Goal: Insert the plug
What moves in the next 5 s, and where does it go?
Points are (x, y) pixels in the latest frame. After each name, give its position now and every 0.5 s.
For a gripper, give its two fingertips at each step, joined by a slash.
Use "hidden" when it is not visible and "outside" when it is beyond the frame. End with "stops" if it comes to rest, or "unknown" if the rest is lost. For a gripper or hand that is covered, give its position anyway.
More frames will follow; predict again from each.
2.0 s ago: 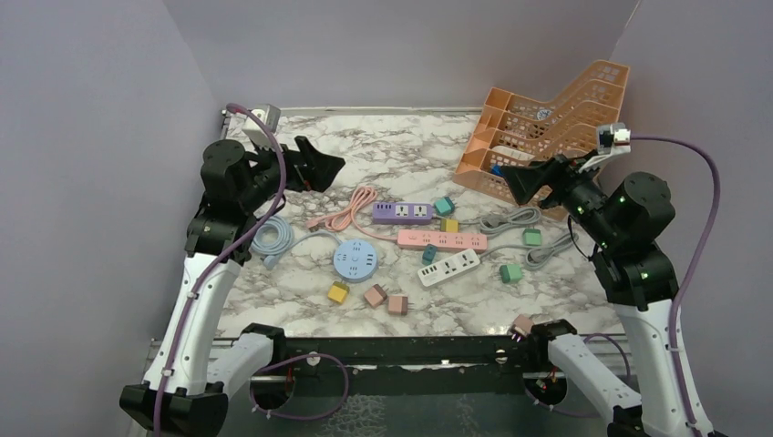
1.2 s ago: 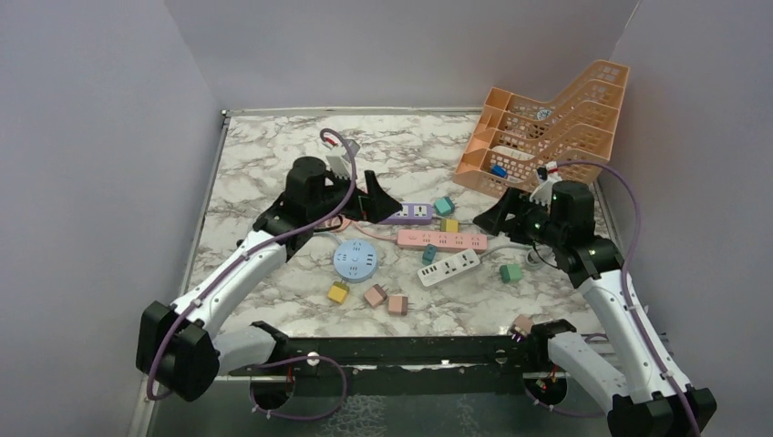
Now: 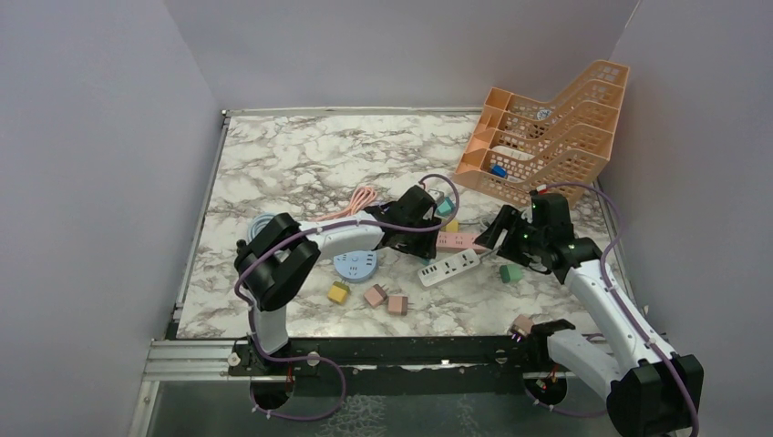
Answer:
teal plug cube: (429, 254) (429, 248) (436, 171) (451, 163) (450, 163) (449, 165) (448, 168) hidden hidden hidden hidden
robot's left gripper: (423, 251)/(434, 255) (426, 242)/(434, 246) (428, 167)/(434, 168) (443, 159)/(446, 160) (444, 162)/(447, 163) (429, 170)/(440, 171) (353, 188)/(386, 183) (314, 133)/(357, 137) (303, 126)/(349, 132) stops
robot's right gripper: (478, 240)/(498, 251) (467, 233)/(487, 241) (462, 192)/(471, 192) (458, 172)/(454, 171) (449, 171)/(445, 171) (446, 169)/(445, 168) (450, 186)/(456, 181) (434, 219)/(438, 210) (433, 233)/(436, 224) (429, 237)/(430, 228) (432, 239)/(433, 230)

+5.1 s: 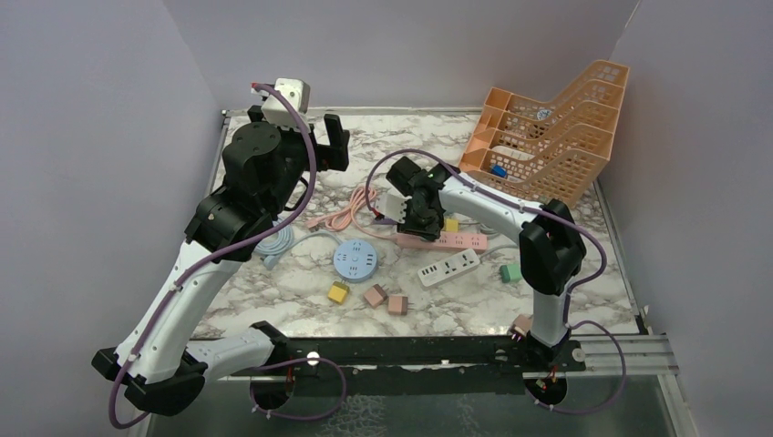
yellow plug cube: (449, 226) (449, 226) (449, 226) (449, 226) (449, 226) (449, 226) (449, 226) (449, 226) (449, 221) (435, 204) hidden
robot's left gripper: (300, 124)/(347, 131) (302, 126)/(348, 133) (303, 127)/(349, 134) (302, 127)/(349, 135) (309, 127)/(354, 136) (330, 140)/(371, 149) (353, 182)/(388, 185) (365, 187)/(398, 188) (370, 196)/(402, 195) (396, 210)/(419, 204) (419, 210)/(437, 208)
robot's right gripper: (431, 238)/(432, 229) (429, 239)/(430, 230) (429, 242)/(429, 233) (429, 246)/(430, 237) (413, 239)/(423, 216) (428, 217)/(457, 205) (445, 223)/(467, 223) (441, 220)/(463, 221) (443, 221)/(458, 222) (429, 198)/(443, 199) (421, 195)/(433, 200)

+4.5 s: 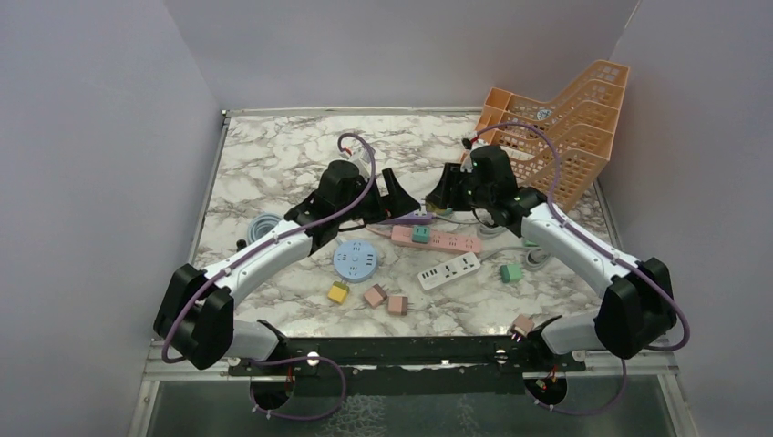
yellow plug cube: (435, 204) hidden hidden hidden (431, 173) (436, 175) (436, 181) (432, 183) hidden hidden hidden
robot's left gripper: (396, 211)/(419, 205) (419, 210)/(437, 208) (421, 202)/(431, 201) (419, 196)/(426, 196) (431, 177)/(434, 176) (437, 176)/(439, 177) (430, 177)/(435, 179) (378, 178)/(396, 177) (340, 202)/(369, 199) (336, 205)/(365, 201) (333, 205)/(362, 203)
robot's right gripper: (429, 198)/(443, 199) (421, 195)/(433, 200) (421, 193)/(432, 200) (419, 181)/(439, 194) (441, 169)/(449, 174) (434, 165)/(433, 166) (433, 172)/(432, 172) (429, 181)/(433, 176) (446, 209)/(451, 201) (451, 225)/(455, 217) (445, 234)/(448, 225)

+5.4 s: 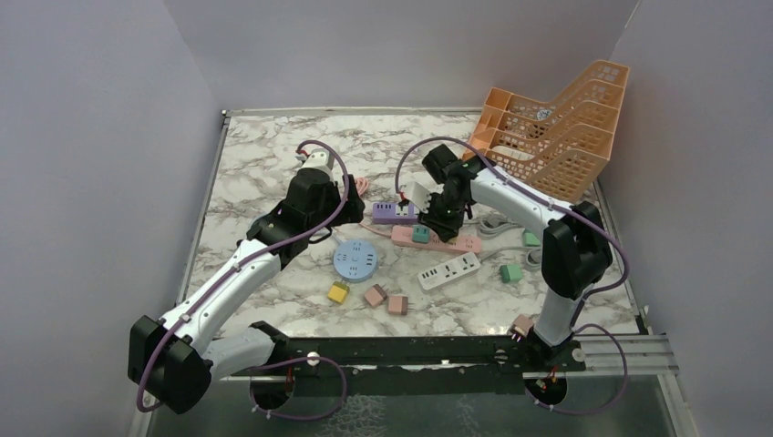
robot's left gripper: (332, 205)/(362, 204) (319, 209)/(350, 205) (313, 211)/(344, 205) (312, 211)/(343, 205) (311, 211)/(342, 205) (311, 210)/(342, 204) (311, 210)/(342, 204) (311, 210)/(342, 204) (318, 202)/(349, 200) (336, 199)/(368, 202) (345, 202)/(376, 205)
robot's right gripper: (443, 239)/(445, 231) (436, 241)/(437, 233) (435, 239)/(436, 231) (434, 241)/(435, 233) (433, 242)/(435, 232) (435, 238)/(438, 226) (437, 240)/(438, 233) (436, 239)/(438, 231) (446, 211)/(458, 198) (476, 233)/(500, 237) (504, 252)/(525, 274)

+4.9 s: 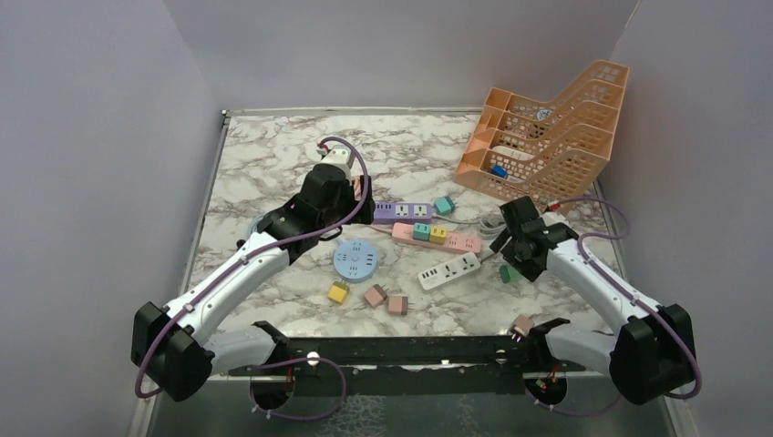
green plug cube: (511, 273) (511, 273) (506, 270) (487, 233) (482, 212) (475, 199) hidden (458, 192) (453, 194) (457, 205) (457, 205)
robot's left gripper: (343, 201)/(374, 205) (350, 202)/(380, 205) (372, 208)/(400, 215) (421, 221)/(445, 230) (453, 214)/(474, 224) (458, 204)/(479, 211) (465, 198)/(476, 200) (465, 199)/(471, 202) (447, 197)/(450, 202) (451, 204)/(452, 212) (451, 206)/(452, 213)
robot's right gripper: (500, 250)/(523, 270) (507, 262)/(522, 281) (503, 264)/(513, 276) (485, 225)/(493, 238) (475, 199)/(480, 213) (473, 191)/(478, 205) (468, 190)/(473, 204) (473, 180)/(490, 197) (466, 199)/(482, 182) (460, 208)/(466, 190) (457, 212)/(462, 192)

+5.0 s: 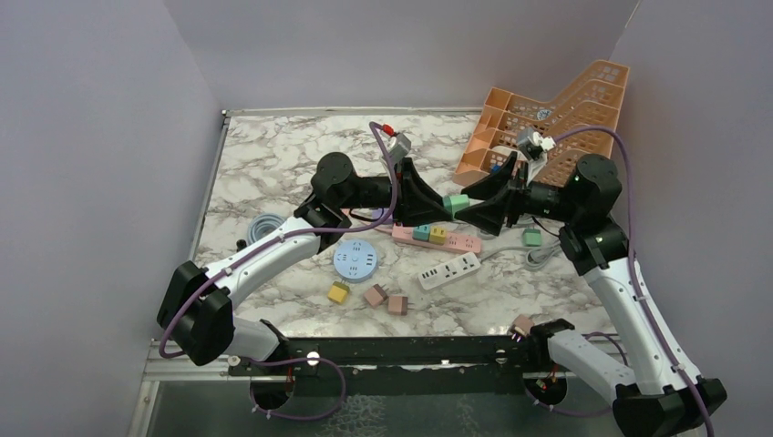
green plug cube: (457, 205) (453, 204) (464, 203) (477, 215) hidden hidden hidden hidden hidden hidden (454, 238)
robot's left gripper: (451, 206)/(452, 213) (451, 205)/(451, 212) (394, 191)/(416, 197) (348, 210)/(376, 210) (334, 210)/(363, 208) (317, 201)/(351, 196) (313, 197)/(348, 192) (313, 196)/(348, 192) (313, 196)/(348, 192) (321, 193)/(355, 193) (329, 190)/(364, 194)
robot's right gripper: (457, 212)/(461, 192) (454, 211)/(454, 202) (462, 202)/(467, 195) (478, 221)/(483, 213) (463, 238)/(466, 230) (455, 241)/(458, 233) (454, 241)/(456, 232) (454, 241)/(456, 232) (454, 245)/(455, 236) (446, 250)/(454, 230) (456, 210)/(488, 191)

